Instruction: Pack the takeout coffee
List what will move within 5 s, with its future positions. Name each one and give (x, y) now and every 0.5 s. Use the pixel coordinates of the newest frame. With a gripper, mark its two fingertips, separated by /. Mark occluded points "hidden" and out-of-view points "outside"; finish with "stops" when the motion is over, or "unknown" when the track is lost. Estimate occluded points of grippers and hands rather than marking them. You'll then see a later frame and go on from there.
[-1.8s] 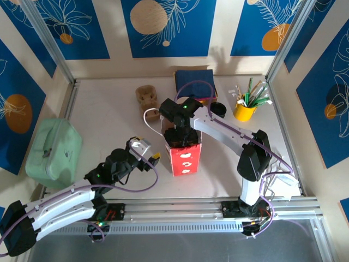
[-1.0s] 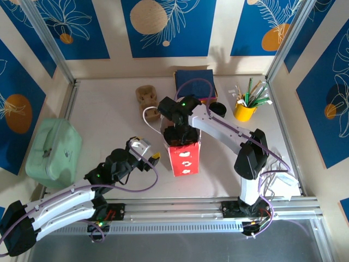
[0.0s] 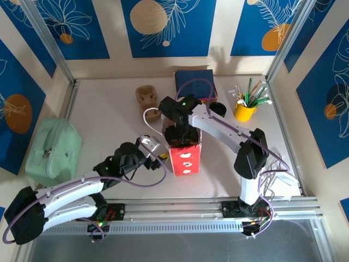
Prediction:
robot's left gripper: (154, 140)/(166, 153) (155, 139)/(167, 152) (154, 138)/(166, 152) (153, 138)/(165, 151) (152, 138)/(165, 151) (151, 137)/(164, 151) (146, 135)/(161, 148) (138, 133)/(155, 144) (133, 131)/(152, 140) (124, 129)/(145, 135) (118, 130)/(140, 133)
robot's right gripper: (173, 144)/(191, 142) (175, 144)/(190, 142) (175, 144)/(189, 142) (175, 139)/(190, 137) (175, 135)/(190, 133) (175, 126)/(191, 125) (184, 111)/(201, 109) (207, 95)/(225, 95) (234, 92)/(251, 95) (247, 93)/(263, 99) (250, 93)/(265, 99)

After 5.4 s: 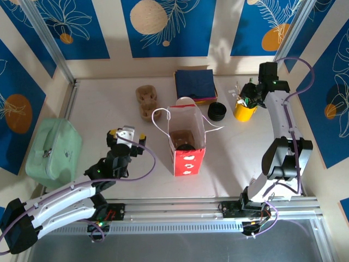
robot's right gripper: (246, 96)/(260, 101) (245, 92)/(256, 97) (245, 94)/(253, 97) (247, 95)/(252, 97) (249, 95)/(253, 96) (249, 96)/(254, 98) (249, 96)/(255, 98) (249, 93)/(254, 94) (250, 94)/(252, 94) (255, 91)/(256, 91) (261, 88)/(261, 88)

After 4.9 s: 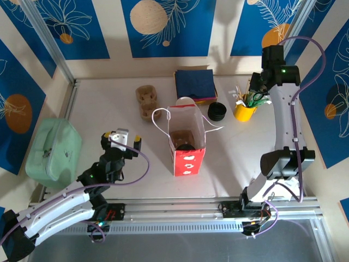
green wrapped straw: (249, 94) (226, 96) (206, 101) (190, 114) (177, 121) (180, 136) stops
robot's left gripper: (113, 133)/(135, 136) (114, 132)/(136, 135) (115, 132)/(137, 135) (115, 132)/(137, 135) (115, 133)/(137, 136) (114, 133)/(136, 136) (111, 133)/(134, 136) (107, 135)/(129, 138) stops
robot's right gripper: (260, 88)/(262, 89) (253, 85)/(254, 85) (219, 93)/(220, 93) (205, 103)/(206, 103) (183, 108)/(184, 108) (176, 108)/(185, 105) (178, 90)/(191, 86) (208, 56)/(222, 55) (212, 57)/(224, 57) (194, 70)/(205, 69) (190, 78)/(203, 76)

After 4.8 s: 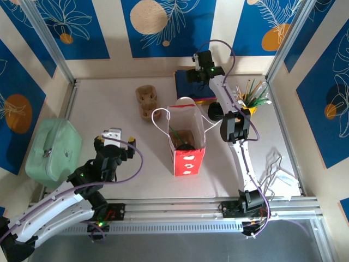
navy blue napkin: (195, 84) (195, 84) (195, 84) (194, 84) (195, 83) (196, 83) (198, 75) (201, 67) (197, 73) (189, 90) (181, 108)
robot's right gripper: (190, 77)/(203, 75) (191, 81)/(204, 79) (192, 85)/(205, 82) (193, 87)/(203, 85) (195, 86)/(203, 86) (197, 86)/(202, 85) (200, 80)/(202, 80) (205, 65)/(207, 65) (209, 59)/(210, 59) (195, 87)/(195, 87) (188, 107)/(188, 107)

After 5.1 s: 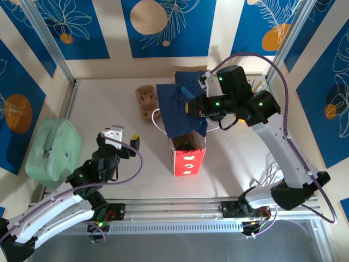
navy blue napkin: (181, 110) (179, 121) (181, 127) (183, 131) (183, 133) stops
robot's right gripper: (187, 109)/(187, 109) (185, 120)/(185, 120) (185, 127)/(185, 127) (186, 132)/(186, 131) (186, 133)/(187, 133) (183, 127)/(189, 126) (180, 106)/(190, 103) (203, 62)/(214, 62) (199, 66)/(209, 66) (190, 75)/(203, 73) (188, 83)/(202, 81)

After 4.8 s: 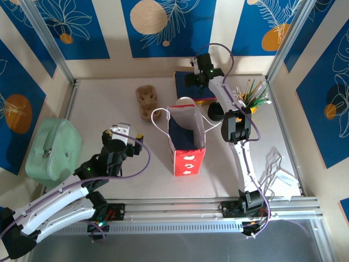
navy blue napkin: (194, 86) (194, 86) (194, 86) (193, 86) (193, 84) (194, 80) (197, 72) (203, 55) (204, 49) (202, 52) (189, 76)
robot's right gripper: (188, 82)/(202, 80) (188, 86)/(202, 83) (188, 89)/(202, 86) (191, 89)/(198, 87) (191, 87)/(195, 86) (195, 79)/(197, 79) (199, 71)/(199, 71) (207, 54)/(208, 54) (213, 46)/(213, 46) (210, 48)/(210, 48) (190, 78)/(190, 78)

